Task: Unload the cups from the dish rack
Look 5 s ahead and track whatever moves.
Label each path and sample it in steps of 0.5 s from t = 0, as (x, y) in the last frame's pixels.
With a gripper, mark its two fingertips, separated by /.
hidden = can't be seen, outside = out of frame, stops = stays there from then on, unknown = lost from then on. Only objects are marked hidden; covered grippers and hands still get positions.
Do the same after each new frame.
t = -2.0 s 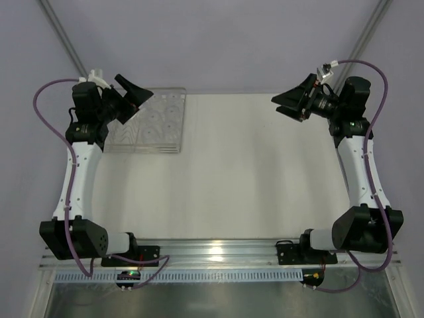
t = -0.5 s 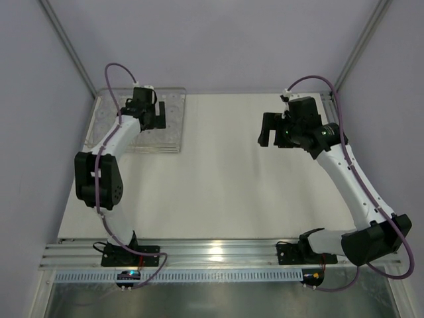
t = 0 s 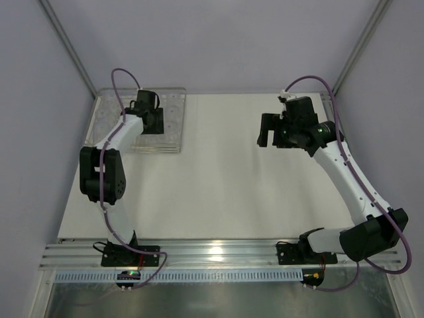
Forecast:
clear plastic cup: (150, 133) (148, 128) hidden (182, 154) (189, 151) (197, 156) (199, 161) (204, 205) (191, 210) (191, 217) (190, 215)
robot's left gripper: (144, 133)/(159, 133) (140, 128)/(155, 128) (139, 122)/(154, 117) (175, 155)/(182, 146) (180, 150)/(185, 141) (186, 154)/(192, 145) (152, 157)/(170, 144) (126, 153)/(148, 140) (119, 147)/(139, 135) (128, 145)/(147, 133) (130, 135)/(149, 123)
robot's right gripper: (259, 142)/(282, 143) (261, 142)/(271, 142) (243, 131)/(243, 131) (219, 139)/(221, 148) (203, 147)/(202, 154) (199, 148)/(199, 149) (198, 158)/(199, 158) (195, 211)/(195, 210) (183, 217)/(184, 217) (184, 223)/(185, 223) (175, 229)/(186, 213)

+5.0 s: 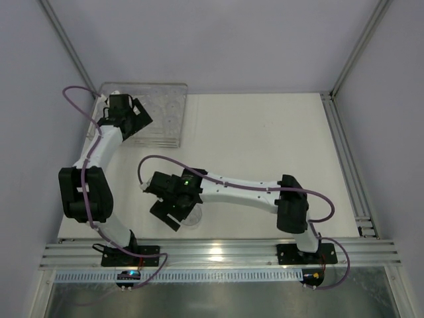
clear plastic cup: (154, 113) (154, 113) hidden hidden hidden hidden hidden (187, 149) (197, 158) (203, 158) (219, 178)
robot's left gripper: (131, 133)/(149, 121) (137, 113)/(156, 104) (148, 118)/(169, 115) (146, 117)/(166, 114) (149, 116)/(164, 114) (139, 108)/(155, 104) (159, 138)/(172, 129) (183, 151)/(187, 139) (196, 157)/(200, 146) (186, 159)/(197, 143) (149, 148)/(169, 136)
robot's right gripper: (174, 228)/(186, 211) (186, 171)/(209, 158) (209, 157)/(233, 147) (211, 156)/(235, 146) (214, 164)/(236, 154) (212, 161)/(234, 152) (211, 157)/(226, 156) (202, 151)/(209, 155) (201, 154)/(203, 155) (204, 157)/(204, 157) (212, 183)/(213, 182)

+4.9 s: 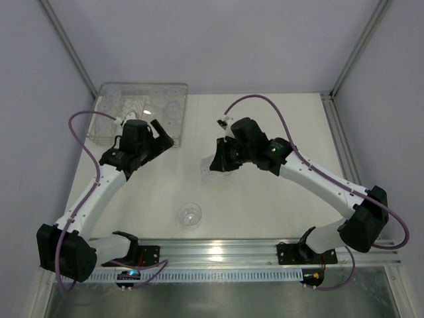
clear plastic cup: (216, 166) (229, 212) (225, 219) stops
clear plastic cup: (170, 123) (170, 123) (170, 123) (170, 123) (170, 123) (170, 123) (170, 123) hidden (156, 117) (180, 136) (198, 153)
robot's left gripper: (153, 153)/(172, 141) (143, 138)/(165, 130) (147, 129)/(168, 125) (157, 120)/(178, 118) (162, 124)/(183, 124) (162, 121)/(183, 118) (159, 126)/(179, 123) (164, 129)/(178, 127) (145, 116)/(158, 108) (180, 150)/(183, 138) (199, 161)/(202, 151)
robot's right gripper: (211, 168)/(212, 168) (220, 217)/(221, 216) (215, 225)/(218, 223) (205, 228)/(218, 218) (204, 218)/(218, 208) (208, 216)/(222, 207) (211, 217)/(225, 208) (213, 213)/(224, 206) (206, 173)/(224, 168) (203, 162)/(214, 163) (198, 162)/(207, 164)

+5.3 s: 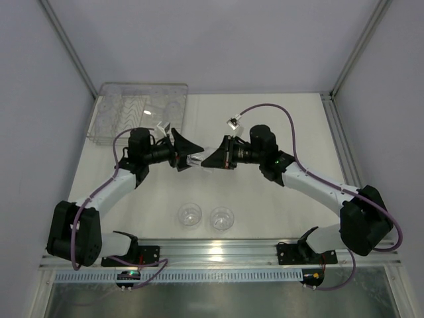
clear plastic cup: (202, 159) (240, 187) (269, 213) (262, 223) (259, 220) stops
clear plastic cup: (174, 108) (174, 108) (174, 108) (174, 108) (174, 108) (174, 108) hidden hidden (190, 151) (200, 163) (208, 161)
robot's left gripper: (200, 161)/(203, 150) (170, 156)/(187, 144) (152, 134)/(174, 127) (151, 125)/(172, 120) (156, 115)/(176, 110) (164, 111)/(184, 107) (169, 113)/(182, 110) (160, 114)/(173, 108) (185, 156)/(190, 145) (196, 162)/(197, 150) (210, 164)/(209, 151)
robot's right gripper: (203, 164)/(203, 164) (223, 169)/(224, 170) (260, 217)/(261, 216) (248, 223)/(250, 222) (236, 224)/(255, 218) (233, 218)/(252, 212) (231, 207)/(249, 202) (215, 173)/(235, 171) (203, 166)/(215, 165) (202, 167)/(214, 166) (204, 168)/(210, 168)

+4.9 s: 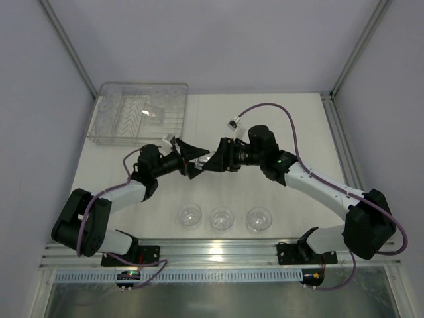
clear plastic cup: (208, 162) (214, 165) (220, 179) (224, 191) (228, 191) stops
clear plastic cup: (153, 115) (153, 115) (153, 115) hidden hidden hidden (152, 117) (151, 118) (159, 121) (172, 124) (172, 124)
wire dish rack: (138, 115) (138, 115) (138, 115) (138, 115) (138, 115) (138, 115) (138, 115) (140, 115) (145, 116) (150, 117) (150, 117)
robot's left gripper: (209, 164)/(209, 152) (210, 169)/(211, 150) (169, 152)/(184, 138) (146, 132)/(168, 124) (143, 129)/(164, 123) (143, 124)/(162, 116) (137, 111)/(156, 104) (138, 113)/(156, 107) (147, 114)/(159, 110) (157, 123)/(171, 117) (160, 125)/(172, 116)
robot's right gripper: (203, 167)/(211, 167) (205, 163)/(206, 163) (203, 176)/(205, 175) (216, 197)/(218, 196) (217, 198)/(221, 196) (214, 200)/(229, 192) (211, 192)/(232, 181) (217, 190)/(238, 179) stops

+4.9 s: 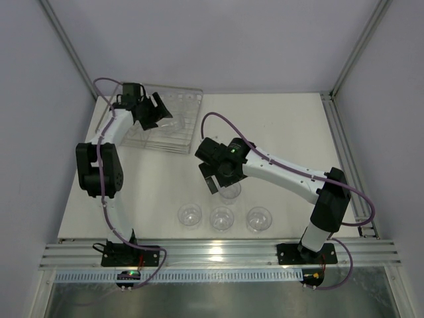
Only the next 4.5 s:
clear plastic cup: (172, 124) (171, 122) (165, 123) (163, 144) (175, 175) (192, 190) (195, 191) stops
robot's left gripper: (159, 125)/(172, 117) (176, 116)/(177, 115) (168, 108)/(168, 108) (179, 159)/(180, 159) (189, 178)/(190, 178) (202, 194)/(203, 194) (195, 162)/(215, 168) (160, 108)/(180, 103) (160, 107)/(179, 102) (164, 107)/(182, 103)
robot's right gripper: (218, 189)/(239, 178) (218, 188)/(240, 178) (221, 180)/(244, 171) (253, 148)/(280, 150) (253, 154)/(280, 156) (253, 159)/(279, 160) (254, 160)/(280, 162) (252, 161)/(278, 162) (246, 164)/(271, 164) (244, 164)/(268, 163)

